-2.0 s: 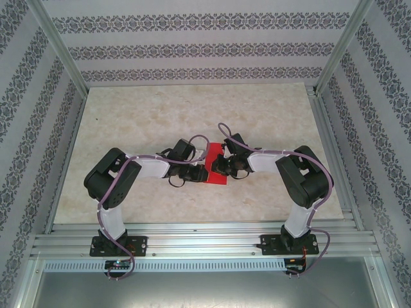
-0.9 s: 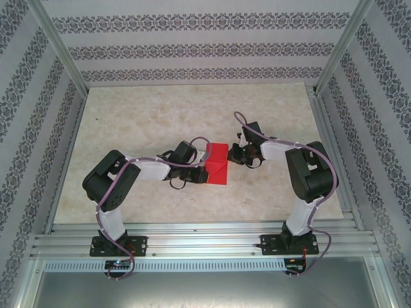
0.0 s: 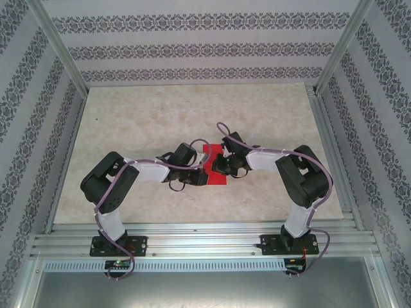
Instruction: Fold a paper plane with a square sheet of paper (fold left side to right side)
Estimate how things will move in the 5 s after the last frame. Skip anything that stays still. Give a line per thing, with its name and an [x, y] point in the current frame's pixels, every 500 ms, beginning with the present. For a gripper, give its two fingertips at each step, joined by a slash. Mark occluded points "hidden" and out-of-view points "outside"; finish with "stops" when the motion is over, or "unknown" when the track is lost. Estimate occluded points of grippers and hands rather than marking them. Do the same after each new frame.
red paper sheet: [215, 164] [215, 164] [215, 164] [215, 164] [215, 164] [215, 164] [214, 164] [214, 164] [213, 163] [214, 152] [215, 118]
robot's left gripper: [206, 183]/[207, 183] [198, 192]/[199, 192] [209, 177]/[210, 177] [208, 181]/[209, 181] [208, 181]/[209, 181] [208, 181]/[209, 181] [206, 182]/[208, 182] [206, 182]/[208, 182] [206, 182]/[208, 182] [184, 154]/[197, 152] [189, 132]/[195, 135]
robot's right gripper: [213, 170]/[214, 171] [214, 170]/[215, 170] [214, 169]/[215, 170] [213, 170]/[214, 170] [212, 174]/[213, 174] [229, 159]/[231, 160] [220, 161]/[226, 165] [217, 163]/[222, 168] [215, 158]/[218, 162] [220, 146]/[220, 146] [224, 114]/[224, 114]

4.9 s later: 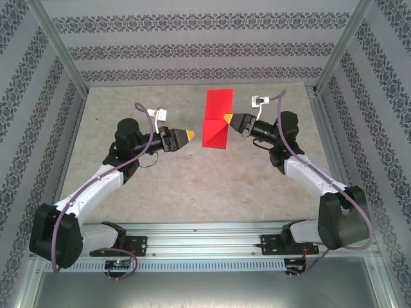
red paper sheet: [217, 119] [207, 116] [205, 133] [202, 150] [199, 164] stops
robot's left gripper: [187, 132]/[194, 134] [200, 139]/[202, 142] [197, 141]/[197, 141] [182, 161]/[183, 161] [195, 171]/[200, 175] [187, 154]/[200, 155] [178, 160]/[189, 155] [180, 163]/[192, 158] [181, 164]/[193, 159] [187, 165]/[196, 161] [190, 166]/[199, 162]
robot's right gripper: [224, 117]/[224, 117] [216, 114]/[216, 114] [230, 112]/[233, 113] [266, 139]/[278, 142] [279, 151]/[291, 154] [238, 151]/[247, 153] [204, 150]/[213, 152] [208, 151]/[217, 153] [209, 151]/[217, 153] [208, 151]/[216, 153] [209, 149]/[219, 151]

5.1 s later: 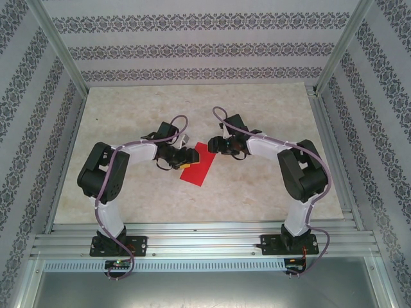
red paper sheet: [198, 164] [198, 164] [200, 161] [202, 159] [205, 157] [208, 155] stops
robot's left gripper: [190, 166]/[199, 162] [161, 154]/[172, 147] [155, 160]/[166, 152] [155, 160]/[166, 152] [156, 160]/[166, 152] [168, 162]/[178, 154] [194, 149]/[201, 144] [209, 147]/[216, 142] stops
robot's right gripper: [209, 149]/[220, 150] [188, 173]/[207, 164] [190, 184]/[203, 168] [196, 181]/[205, 166] [205, 175]/[206, 172] [209, 170]/[209, 170] [211, 173]/[211, 173] [210, 172]/[210, 172] [207, 172]/[210, 169] [202, 170]/[205, 166] [205, 168]/[205, 168]

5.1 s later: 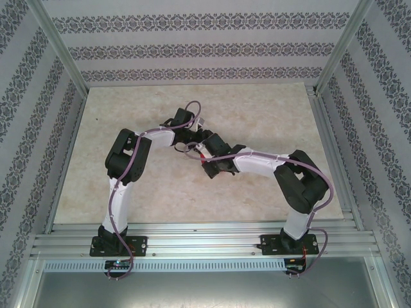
robot's left gripper: [209, 147]/[216, 142] [210, 147]/[217, 142] [210, 146]/[217, 142] [210, 147]/[216, 143] [210, 147]/[216, 143] [210, 147]/[216, 143] [209, 146]/[217, 141] [208, 144]/[214, 141] [215, 153]/[220, 150] [211, 158]/[216, 156] [211, 159]/[216, 156]
robot's right gripper: [208, 167]/[208, 167] [213, 162]/[213, 162] [215, 156]/[215, 156] [218, 156]/[218, 156] [220, 156]/[220, 156] [220, 156]/[220, 156] [220, 157]/[220, 157] [219, 157]/[219, 157] [219, 157]/[219, 157] [219, 157]/[219, 157] [219, 154]/[224, 155]

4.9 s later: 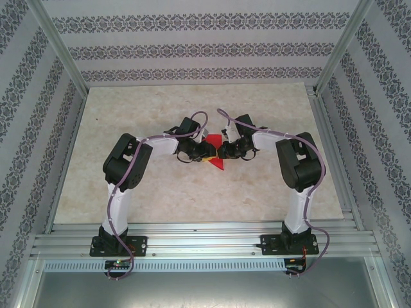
robot's left gripper: [211, 158]/[216, 156] [211, 159]/[216, 156] [211, 159]/[216, 156] [211, 159]/[216, 157] [211, 159]/[216, 157] [211, 157]/[216, 154] [221, 163]/[223, 162] [220, 161]/[222, 161] [215, 163]/[218, 161] stops
robot's right gripper: [218, 156]/[221, 157] [217, 164]/[220, 165] [216, 164]/[219, 165] [216, 168]/[219, 169] [219, 171]/[220, 172] stops

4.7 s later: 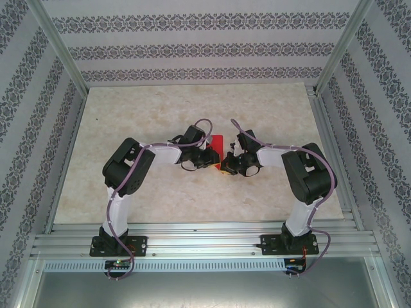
robot's left gripper: [217, 164]/[220, 162] [212, 159]/[216, 158] [203, 150]/[207, 148] [199, 143]/[204, 142] [211, 157]/[215, 156] [211, 157]/[215, 156] [210, 157]/[214, 156] [211, 156]/[217, 155] [194, 140]/[202, 136] [194, 149]/[202, 144] [196, 150]/[204, 145]
robot's right gripper: [221, 171]/[221, 171] [221, 171]/[221, 171] [221, 171]/[221, 171] [221, 171]/[221, 171] [222, 171]/[222, 171] [218, 168]/[218, 168] [225, 171]/[225, 171] [231, 171]/[233, 172] [220, 150]/[228, 153] [221, 155]/[224, 156] [224, 155]/[224, 155]

